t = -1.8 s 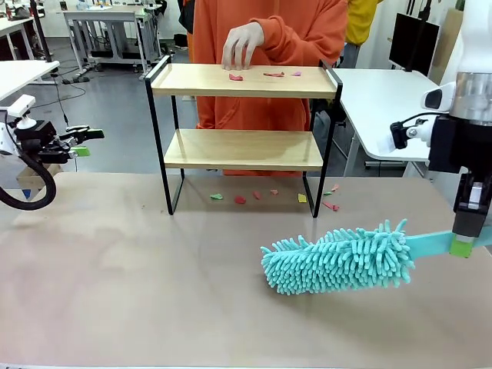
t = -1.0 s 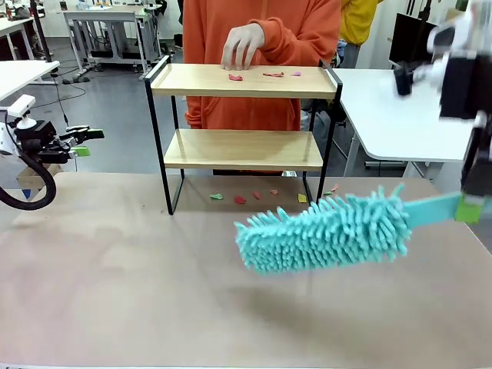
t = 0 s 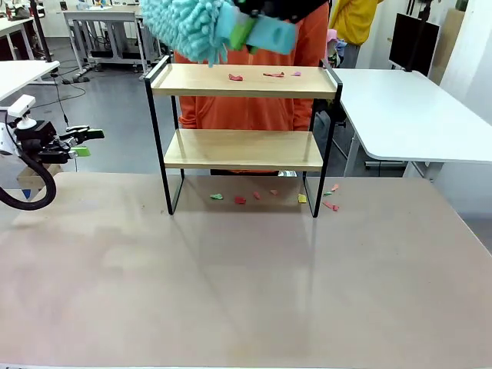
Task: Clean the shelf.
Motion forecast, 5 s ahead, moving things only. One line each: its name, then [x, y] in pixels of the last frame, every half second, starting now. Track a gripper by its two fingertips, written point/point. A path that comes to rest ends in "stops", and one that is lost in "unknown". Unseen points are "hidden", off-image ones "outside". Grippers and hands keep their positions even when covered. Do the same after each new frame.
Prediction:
turquoise microfiber duster: [206, 25] [209, 31] [200, 36] [187, 41] [175, 46] [171, 54] [170, 61] [189, 62] [214, 62] [238, 63] [282, 67]
red paper scrap: [235, 78] [235, 78] [235, 78] [235, 78] [235, 78] [235, 78] [235, 78] [241, 78] [248, 78] [254, 78] [298, 80]
long red paper strip: [274, 75] [274, 75] [274, 75] [274, 75] [274, 75] [274, 75] [274, 75] [274, 75] [274, 75] [274, 75] [306, 79]
pink paper scrap: [296, 74] [296, 74] [296, 74] [296, 74] [296, 74] [296, 74] [296, 74] [296, 74] [296, 74] [296, 74] [306, 74]
robot's right gripper: [246, 48]/[236, 46] [249, 55]/[239, 53] [221, 61]/[212, 60] [194, 76]/[187, 76] [167, 59]/[160, 58] [162, 74]/[155, 73] [161, 84]/[155, 83] [163, 85]/[156, 83] [197, 72]/[191, 71] [238, 82]/[232, 81] [282, 88]/[275, 87]

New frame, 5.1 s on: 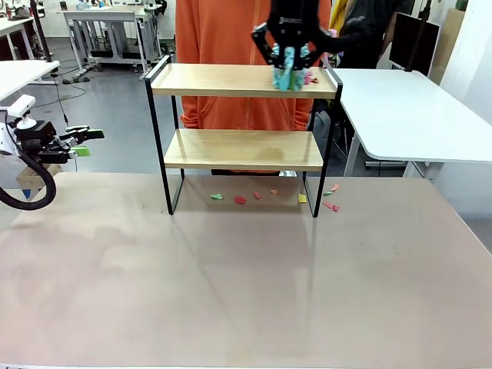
turquoise microfiber duster: [291, 68] [322, 61] [321, 56] [302, 29] [258, 34] [273, 110] [322, 190] [350, 238] stops
red paper scrap: [307, 80] hidden [285, 151] stops
long red paper strip: [313, 80] hidden [366, 211] [366, 211] [366, 211] [366, 211] [366, 211] hidden hidden hidden hidden
pink paper scrap: [308, 74] hidden [330, 190] [330, 190] [330, 190] [330, 190] hidden [330, 190] stops
robot's right gripper: [292, 89]/[286, 88] [337, 75]/[330, 75] [331, 65]/[323, 65] [320, 39]/[313, 38] [308, 48]/[302, 47] [352, 112]/[349, 114] [406, 194]/[404, 197] [434, 231]/[432, 235] stops

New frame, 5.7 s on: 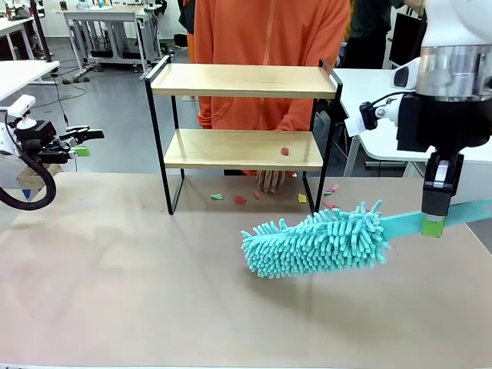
turquoise microfiber duster: [350, 239] [347, 237] [343, 234] [281, 210] [229, 202] [224, 204] [206, 208] [195, 208] [192, 203] [191, 199] [188, 197]
robot's right gripper: [432, 231]/[431, 235] [432, 231]/[431, 235] [429, 230]/[427, 234] [333, 221]/[328, 223] [269, 220]/[263, 221] [263, 222]/[256, 223] [244, 229]/[237, 230] [202, 239]/[196, 239] [199, 225]/[193, 225] [195, 224]/[189, 224] [185, 225]/[180, 225]

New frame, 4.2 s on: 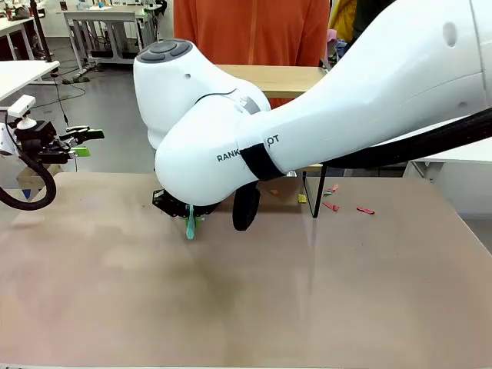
turquoise microfiber duster: [192, 200] [190, 198] [188, 196] [185, 194] [186, 203] [187, 205] [204, 206] [232, 207] [260, 208] [293, 210] [296, 211]
robot's right gripper: [196, 224]/[190, 224] [193, 225]/[188, 225] [183, 224]/[178, 223] [182, 221]/[177, 221] [182, 233]/[178, 232] [182, 234]/[177, 233] [195, 237]/[191, 236] [226, 239]/[222, 239] [262, 244]/[258, 243] [303, 251]/[298, 251] [306, 252]/[301, 252]

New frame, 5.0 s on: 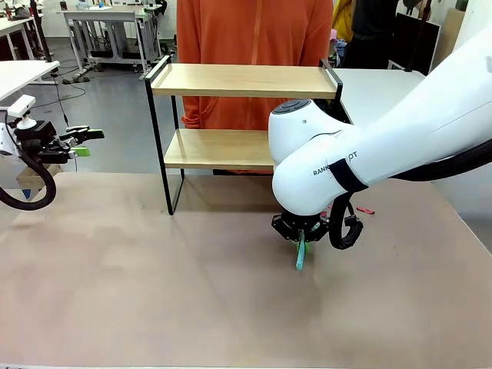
turquoise microfiber duster: [296, 211] [297, 204] [291, 208] [289, 208] [311, 225] [340, 247] [355, 259] [357, 262] [357, 262] [353, 246] [335, 220]
robot's right gripper: [306, 252]/[301, 252] [307, 243]/[302, 243] [320, 243]/[315, 244] [334, 239]/[330, 241] [363, 244]/[360, 247] [426, 268]/[424, 273] [463, 283]/[461, 289] [459, 285]/[458, 291] [459, 285]/[458, 291] [458, 273]/[457, 279] [425, 207]/[426, 211]

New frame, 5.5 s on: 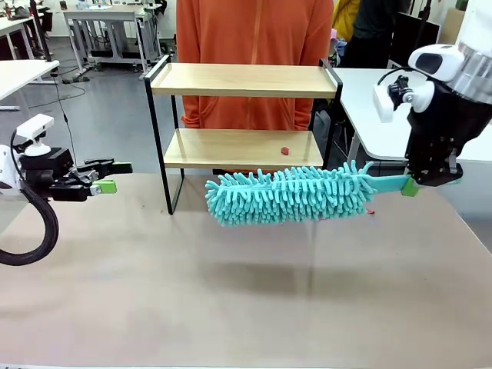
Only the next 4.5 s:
turquoise microfiber duster: [311, 193] [305, 194] [297, 194] [286, 194] [282, 190] stops
robot's left gripper: [116, 188]/[131, 169] [120, 190]/[134, 170] [147, 203]/[157, 182] [165, 202]/[172, 179] [173, 203]/[179, 180] [192, 205]/[195, 181] [217, 205]/[216, 180] [232, 200]/[232, 191] stops
robot's right gripper: [404, 191]/[405, 195] [400, 195]/[402, 199] [377, 193]/[379, 197] [364, 191]/[366, 195] [358, 191]/[360, 195] [358, 191]/[360, 195] [359, 191]/[360, 195] [359, 191]/[361, 195] [359, 191]/[361, 195] [358, 187]/[364, 199]

